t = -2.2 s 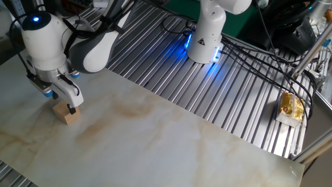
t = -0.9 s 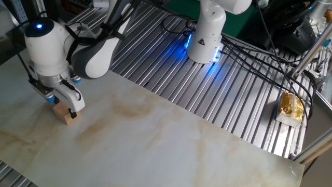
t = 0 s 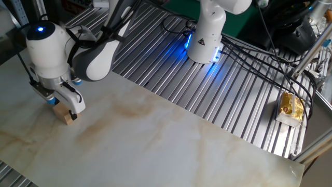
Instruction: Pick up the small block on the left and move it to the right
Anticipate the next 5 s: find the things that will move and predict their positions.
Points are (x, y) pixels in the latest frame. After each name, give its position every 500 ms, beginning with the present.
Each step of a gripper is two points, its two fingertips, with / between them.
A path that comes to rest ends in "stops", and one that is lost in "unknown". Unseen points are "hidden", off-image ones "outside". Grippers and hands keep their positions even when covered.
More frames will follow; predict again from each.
small wooden block: (66, 112) (66, 112) (66, 112) (66, 112) (66, 112) (67, 112) (67, 111) (65, 110) (68, 109) (70, 107) (72, 105)
gripper: (59, 106)/(74, 118) (59, 106)/(75, 118) (59, 106)/(75, 118) (58, 106)/(75, 118) (58, 106)/(75, 118) (58, 106)/(75, 118) (60, 107)/(73, 117) (60, 105)/(70, 114) (60, 105)/(71, 113) (63, 103)/(74, 111) (65, 100)/(76, 109)

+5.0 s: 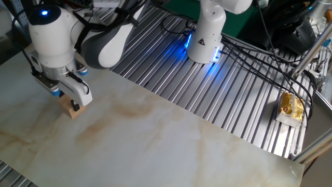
small wooden block: (72, 105) (74, 105) (80, 104) (86, 102) (88, 102) (93, 103) stops
gripper: (65, 100)/(76, 109) (67, 99)/(79, 108) (72, 97)/(84, 105) (76, 97)/(88, 105) (80, 96)/(92, 105) (86, 97)/(97, 106) (89, 97)/(101, 107) (89, 98)/(101, 108) (88, 99)/(101, 108) stops

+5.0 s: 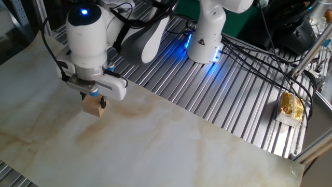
small wooden block: (95, 104) (96, 104) (96, 104) (102, 109) (115, 115) (130, 119) (140, 121) (150, 122) (158, 125) (164, 131) (170, 136)
gripper: (87, 100)/(102, 106) (88, 101)/(103, 106) (88, 100)/(103, 107) (92, 103)/(106, 110) (102, 109)/(116, 116) (119, 113)/(132, 122) (136, 115)/(149, 124) (144, 114)/(157, 124) (154, 119)/(167, 129) (154, 124)/(167, 135) (164, 128)/(176, 139)

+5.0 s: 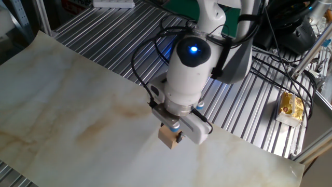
small wooden block: (170, 136) (172, 136) (177, 137) (178, 138) (176, 141) (173, 144) (170, 147) (169, 150) (168, 153) (168, 155) (167, 156)
gripper: (164, 128)/(176, 140) (165, 129)/(178, 140) (173, 131)/(187, 141) (171, 132)/(187, 140) (170, 134)/(186, 142) (168, 138)/(183, 146) (165, 141)/(180, 150) (162, 143)/(178, 152) (162, 145)/(178, 153) (161, 149)/(176, 158) (161, 150)/(176, 159)

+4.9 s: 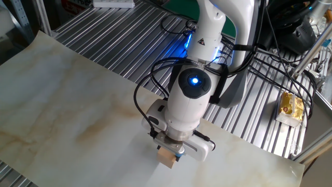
small wooden block: (168, 156) (167, 157) (167, 157) (167, 157) (168, 157) (168, 157) (168, 157) (167, 159) (167, 161) stops
gripper: (161, 150)/(176, 158) (161, 150)/(175, 159) (160, 150)/(175, 159) (161, 150)/(176, 159) (161, 150)/(176, 159) (162, 149)/(176, 158) (162, 149)/(176, 158) (162, 150)/(176, 159) (161, 153)/(176, 162) (161, 155)/(175, 164) (161, 157)/(175, 167)

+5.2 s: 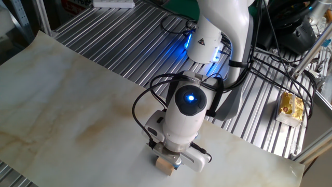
gripper: (161, 157)/(175, 167) (161, 157)/(175, 167) (161, 158)/(175, 167) (161, 158)/(174, 168) (161, 158)/(174, 168) (161, 158)/(174, 168) (158, 153)/(179, 168) (157, 146)/(179, 161) (157, 145)/(179, 160) (157, 145)/(179, 160) (160, 146)/(174, 156)

